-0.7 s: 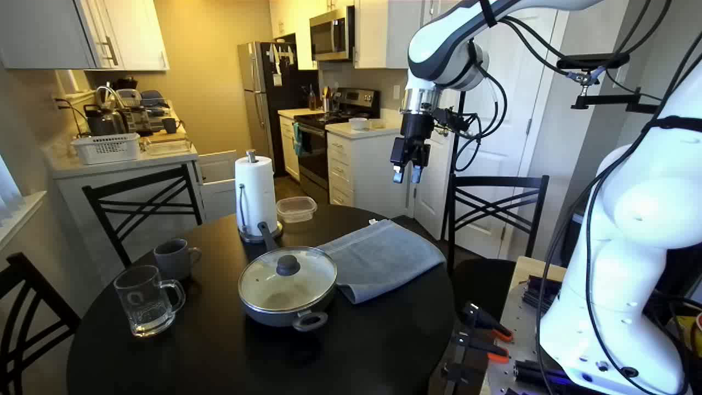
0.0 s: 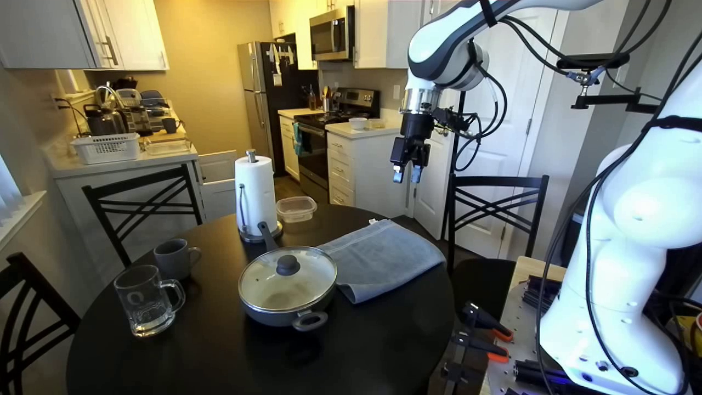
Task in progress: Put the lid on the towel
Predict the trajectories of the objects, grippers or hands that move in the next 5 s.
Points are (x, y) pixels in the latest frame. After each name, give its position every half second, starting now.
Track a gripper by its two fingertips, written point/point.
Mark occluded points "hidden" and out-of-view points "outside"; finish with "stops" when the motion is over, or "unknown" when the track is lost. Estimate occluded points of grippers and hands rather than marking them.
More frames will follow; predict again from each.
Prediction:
gripper: (415, 183)/(399, 184) (415, 183)/(399, 184) (415, 183)/(399, 184) (389, 189)/(373, 198) (353, 214)/(340, 236) (350, 215)/(337, 237) (344, 217)/(330, 239) (318, 233)/(303, 251) (311, 239)/(297, 258) (297, 248)/(282, 267) (293, 251)/(277, 269)

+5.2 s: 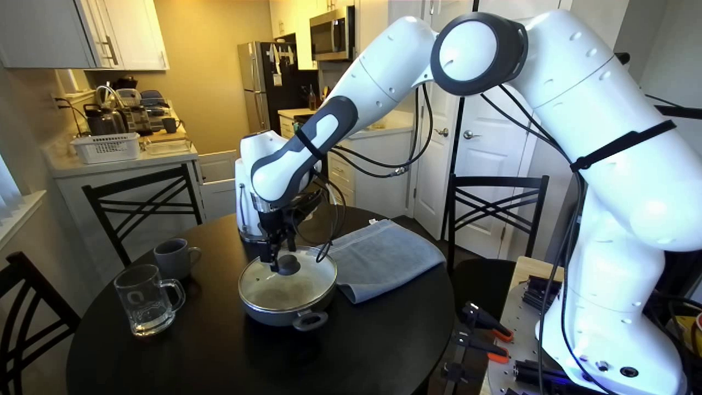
glass lid with dark knob: (287, 278) (287, 278) (287, 278) (287, 278) (281, 271) (279, 248) (328, 224) (355, 229) (371, 237) (365, 246) (365, 256)
gripper: (293, 252)/(277, 270) (294, 253)/(277, 271) (298, 254)/(282, 268) (295, 260)/(284, 270) (292, 255)/(280, 265) (287, 231)/(274, 240) (335, 209)/(323, 215) (377, 209)/(365, 213) (379, 227)/(366, 229) (375, 237)/(362, 239) (371, 233)/(352, 237)

